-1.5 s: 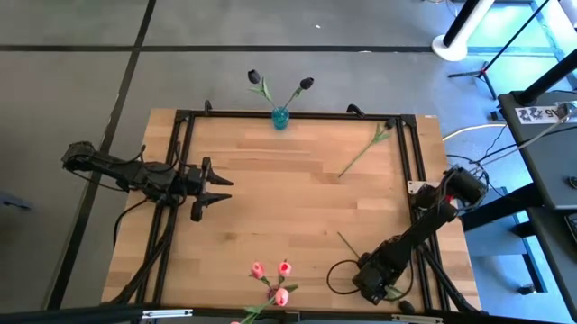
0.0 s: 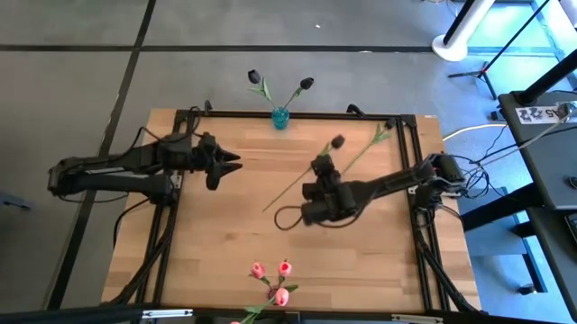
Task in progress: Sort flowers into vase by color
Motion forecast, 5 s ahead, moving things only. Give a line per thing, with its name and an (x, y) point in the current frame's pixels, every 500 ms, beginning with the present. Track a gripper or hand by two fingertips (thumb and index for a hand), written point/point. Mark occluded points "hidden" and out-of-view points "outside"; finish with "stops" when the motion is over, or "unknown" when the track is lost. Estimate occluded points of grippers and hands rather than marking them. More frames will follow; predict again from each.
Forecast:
black tulip with green stem: (307, 172) (298, 170) (289, 169) (281, 157) (269, 154) (260, 159) (258, 161) (258, 156) (251, 150) (245, 162) (242, 168)
robot's left gripper: (240, 158)/(241, 166) (251, 149)/(254, 157) (253, 156)/(254, 166) (256, 164)/(252, 173) (265, 159)/(260, 167) (265, 156)/(261, 162) (265, 165)/(264, 166) (266, 161)/(266, 162) (258, 147)/(258, 148) (252, 166)/(252, 167) (250, 171)/(250, 174)
robot's right gripper: (319, 157)/(319, 157) (314, 146)/(314, 146) (297, 150)/(297, 150) (284, 141)/(284, 141) (264, 141)/(264, 141) (255, 146)/(255, 146) (255, 146)/(253, 148) (257, 146)/(253, 147) (260, 142)/(259, 139) (240, 168)/(243, 151) (239, 171)/(239, 170)

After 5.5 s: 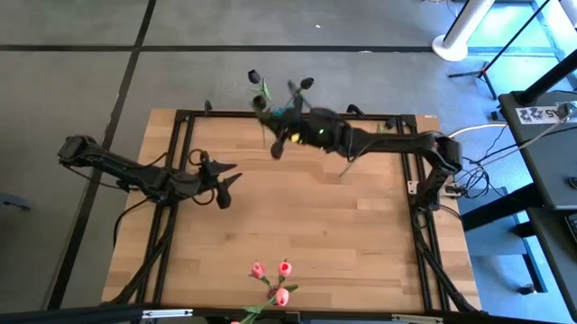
black tulip with green stem: (261, 117) (297, 49) (301, 40) (291, 56) (286, 63) (285, 69) (289, 66) (289, 67) (289, 68) (288, 71) (286, 74)
hand on the right: outside outside (337, 295)/(343, 280) (321, 295)/(325, 281) (314, 297)/(317, 283) (312, 297)/(316, 283) (321, 291)/(325, 277) (321, 291)/(325, 278) (321, 292)/(325, 278) (318, 291)/(321, 278) (314, 290)/(317, 277)
robot's right gripper: (259, 120)/(259, 120) (292, 51)/(292, 51) (303, 32)/(303, 32) (290, 52)/(290, 52) (284, 60)/(284, 60) (284, 65)/(284, 65) (289, 59)/(289, 59) (288, 61)/(288, 61) (288, 62)/(288, 62) (288, 63)/(288, 63) (286, 67)/(286, 67)

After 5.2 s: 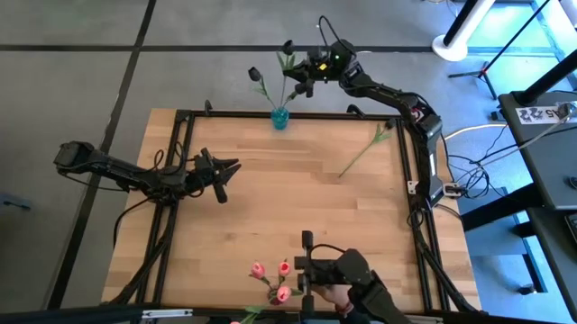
black tulip with green stem: (286, 76) (280, 86) (280, 92) (280, 97) stops
hand on the right: (312, 290)/(316, 277) (303, 301)/(307, 285) (305, 304)/(308, 278) (307, 308)/(310, 271) (312, 311)/(313, 272) (317, 314)/(318, 278) (323, 317)/(323, 284) outside outside outside outside
robot's left gripper: (239, 161)/(241, 165) (239, 161)/(241, 166) (240, 162)/(242, 167) (239, 161)/(241, 166) (239, 161)/(241, 166) (239, 161)/(241, 166) (240, 165)/(241, 169) (240, 178)/(241, 184) (241, 186)/(241, 191) (240, 195)/(240, 201) (239, 200)/(238, 209)
robot's right gripper: (284, 71)/(284, 71) (278, 82)/(278, 79) (276, 85)/(277, 78) (279, 87)/(282, 75) (282, 93)/(285, 81) (286, 93)/(288, 79) (295, 95)/(298, 82) (331, 114)/(339, 106) (371, 135)/(381, 134) (379, 129)/(385, 131) (374, 138)/(377, 139)

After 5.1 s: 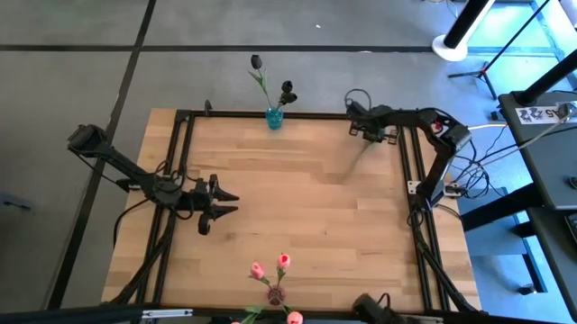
black tulip with green stem: (364, 148) (340, 167) (295, 195) (280, 202) (278, 202) (257, 186) (236, 141) (250, 93) (251, 79) (256, 82) (258, 86)
robot's left gripper: (239, 200)/(238, 209) (238, 203)/(236, 212) (236, 206)/(234, 217) (263, 197)/(263, 209) (275, 200)/(274, 209) (268, 192)/(268, 192) (237, 141)/(237, 141) (250, 78)/(250, 78) (247, 62)/(247, 63) (250, 64)/(250, 64) (255, 70)/(255, 71)
robot's right gripper: (371, 140)/(373, 140) (337, 144)/(337, 144) (285, 187)/(285, 186) (273, 203)/(273, 203) (273, 200)/(273, 200) (274, 203)/(274, 192) (279, 206)/(279, 189) (276, 199)/(277, 182) stops

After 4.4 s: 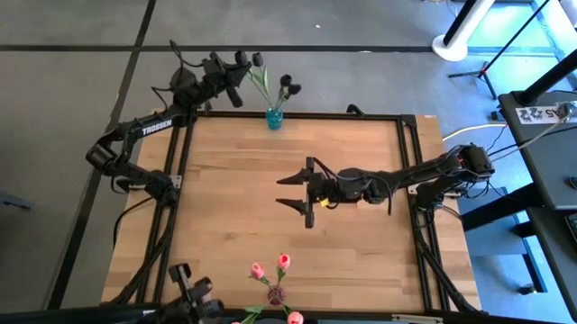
black tulip with green stem: (255, 81) (257, 85) (260, 92) stops
robot's left gripper: (250, 64)/(250, 64) (253, 69)/(253, 69) (259, 79)/(260, 80) (256, 73)/(258, 77) (264, 84)/(264, 84) (267, 85)/(268, 87) (260, 85)/(264, 92) (250, 102)/(254, 109) (238, 123)/(242, 130) (240, 183)/(238, 192) (240, 188)/(238, 197)
robot's right gripper: (276, 199)/(277, 183) (275, 197)/(277, 181) (276, 198)/(277, 182) (277, 197)/(278, 180) (277, 196)/(278, 179) (277, 189)/(279, 172) (277, 184)/(279, 168) (277, 191)/(277, 173) (282, 199)/(278, 182) (285, 214)/(282, 197) (302, 198)/(302, 182)

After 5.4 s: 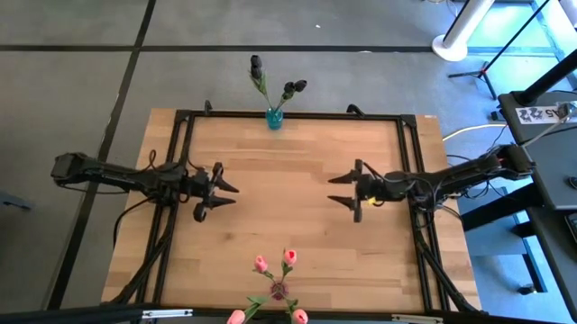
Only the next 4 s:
robot's left gripper: (239, 193)/(236, 202) (234, 191)/(229, 200) (234, 183)/(231, 192) (225, 181)/(223, 191) (223, 192)/(220, 202) (224, 194)/(221, 204) stops
robot's right gripper: (327, 197)/(328, 183) (343, 194)/(344, 179) (367, 185)/(368, 171) (377, 181)/(377, 167) (366, 190)/(365, 176) (369, 187)/(369, 173) (375, 180)/(376, 167) (364, 183)/(364, 182) (363, 186)/(363, 186)

